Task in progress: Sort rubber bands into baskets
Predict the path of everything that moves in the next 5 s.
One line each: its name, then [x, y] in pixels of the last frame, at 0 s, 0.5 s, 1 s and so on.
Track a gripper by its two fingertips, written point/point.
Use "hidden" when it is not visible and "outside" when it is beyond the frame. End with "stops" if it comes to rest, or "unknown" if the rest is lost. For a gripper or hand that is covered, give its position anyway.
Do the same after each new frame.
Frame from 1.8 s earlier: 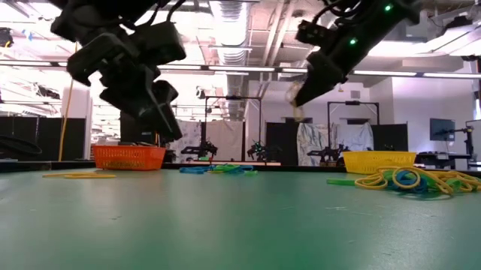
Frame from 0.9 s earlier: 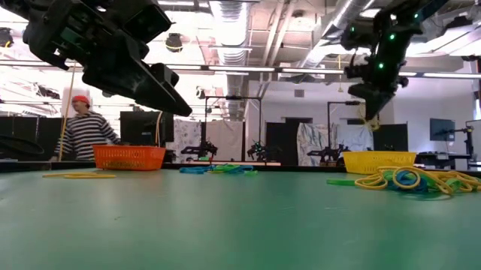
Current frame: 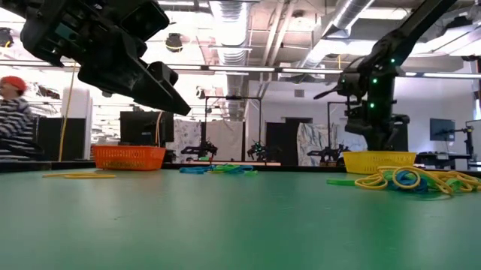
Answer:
yellow rubber band: [80, 175] [80, 175] [80, 175] [80, 175] [80, 175] [80, 175] [80, 175] [97, 169] [157, 127] [185, 84] [194, 94]
robot's left gripper: [187, 112]/[171, 103] [185, 114]/[169, 107] [171, 141]/[166, 143] [115, 140]/[115, 139] [79, 143]/[84, 144] [68, 171]/[77, 172] [69, 178]/[74, 180] [92, 167]/[92, 167] [162, 104]/[162, 104] [185, 68]/[185, 68] [204, 81]/[204, 81]
robot's right gripper: [373, 156]/[379, 155] [353, 129]/[364, 128] [305, 86]/[309, 92] [266, 99]/[268, 101] [256, 130]/[255, 128] [253, 123]/[251, 122] [251, 121]/[250, 120] [249, 119]/[249, 118] [223, 67]/[225, 75] [216, 44]/[218, 54] [201, 78]/[205, 83]

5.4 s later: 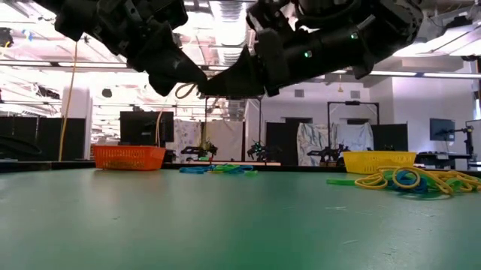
yellow rubber band: [199, 113] [211, 116] [222, 119] [249, 102] [319, 99] [356, 127] [377, 143] [379, 148] hidden hidden hidden
robot's left gripper: [205, 80]/[205, 80] [203, 80]/[203, 80] [200, 87]/[198, 83] [189, 110]/[186, 101] [198, 131]/[194, 124] [216, 132]/[213, 124] stops
robot's right gripper: [200, 88]/[205, 91] [205, 96]/[206, 96] [208, 99]/[208, 99] [243, 99]/[243, 98] [314, 101]/[315, 101] [361, 119]/[361, 119] [369, 146]/[370, 146] [369, 159]/[372, 158] [365, 136]/[375, 133] [365, 130]/[375, 129] [336, 120]/[342, 123]

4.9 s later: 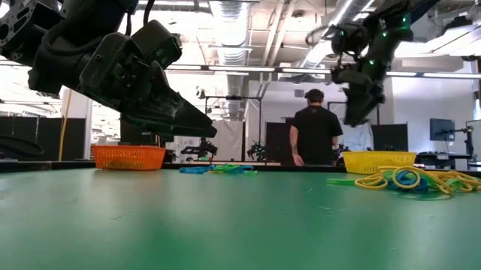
green rubber band: [242, 171] [242, 171] [242, 171] [242, 171] [242, 171] [242, 171] [242, 171] [242, 171] [240, 171] [227, 151] [214, 123]
robot's left gripper: [215, 134]/[211, 126] [215, 133]/[211, 126] [213, 138]/[213, 134] [180, 114]/[187, 115] [157, 65]/[163, 60] [147, 80]/[153, 76] [151, 97]/[158, 95] [157, 98]/[164, 95] [157, 98]/[164, 95] [160, 95]/[165, 94] [182, 70]/[182, 64]
robot's right gripper: [347, 125]/[354, 128] [308, 95]/[310, 102] [257, 135]/[263, 137] [242, 158]/[252, 158] [241, 155]/[249, 154] [238, 153]/[246, 152] [252, 165]/[260, 164] [247, 167]/[255, 167] [246, 179]/[250, 178] [236, 159]/[236, 159] [224, 95]/[224, 95]

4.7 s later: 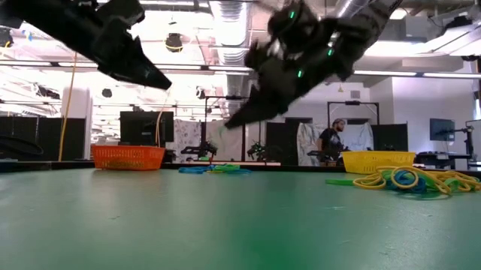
green rubber band: [219, 139] [211, 113] [205, 92] [206, 93] [205, 96] [187, 97] [156, 106] hidden hidden hidden hidden
robot's left gripper: [169, 87]/[172, 85] [190, 66]/[187, 56] [210, 94]/[204, 82] [214, 91]/[213, 89] [210, 97]/[210, 97] [192, 96]/[192, 96] [158, 106]/[158, 106] [136, 136]/[136, 136] [130, 139]/[139, 141] [165, 133]/[169, 131] [178, 155]/[180, 156]
robot's right gripper: [228, 131]/[228, 131] [221, 86]/[221, 86] [219, 77]/[219, 77] [219, 79]/[219, 79] [220, 82]/[219, 82] [223, 96]/[225, 100] [224, 100]/[228, 103] [225, 101]/[228, 104] [227, 104]/[230, 107] [236, 119]/[240, 121] [237, 120]/[241, 122]

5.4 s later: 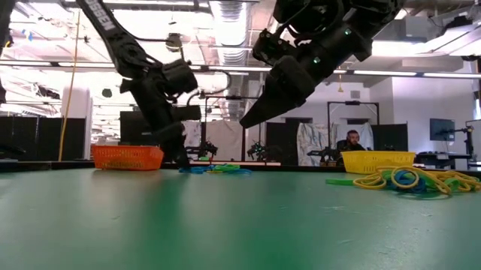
blue rubber band: [192, 170] [192, 170] [190, 170] [195, 133] [199, 95] [207, 65] [216, 50] [219, 52] [254, 110] [353, 88] [412, 76]
robot's left gripper: [187, 170]/[189, 172] [196, 173]/[196, 174] [197, 174]/[197, 174] [211, 131]/[211, 131] [214, 81]/[214, 81] [225, 34]/[225, 34] [232, 19]/[232, 19] [226, 32]/[225, 32] [210, 77]/[203, 71] [201, 98]/[197, 94] [195, 100]/[190, 94]
robot's right gripper: [242, 125]/[244, 126] [243, 125]/[244, 126] [243, 125]/[244, 126] [242, 125]/[244, 126] [230, 109]/[233, 111] [213, 68]/[214, 75] [209, 48]/[208, 56] [211, 63]/[211, 63] [244, 121]/[244, 121] [342, 120]/[342, 120] [477, 87]/[476, 87]

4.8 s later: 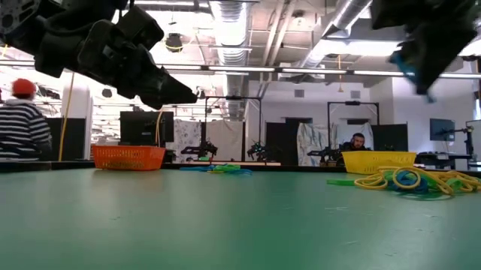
robot's left gripper: [196, 99]/[191, 94] [194, 103]/[189, 98] [194, 103]/[189, 98] [194, 103]/[189, 98] [193, 103]/[189, 98] [193, 104]/[188, 98] [193, 104]/[188, 99] [193, 105]/[188, 100] [193, 108]/[189, 104] [195, 110]/[193, 108] [189, 121]/[187, 121]
robot's right gripper: [416, 93]/[416, 93] outside outside outside outside outside outside outside [414, 90]/[407, 103] [352, 78]/[351, 87] [312, 108]/[316, 110]

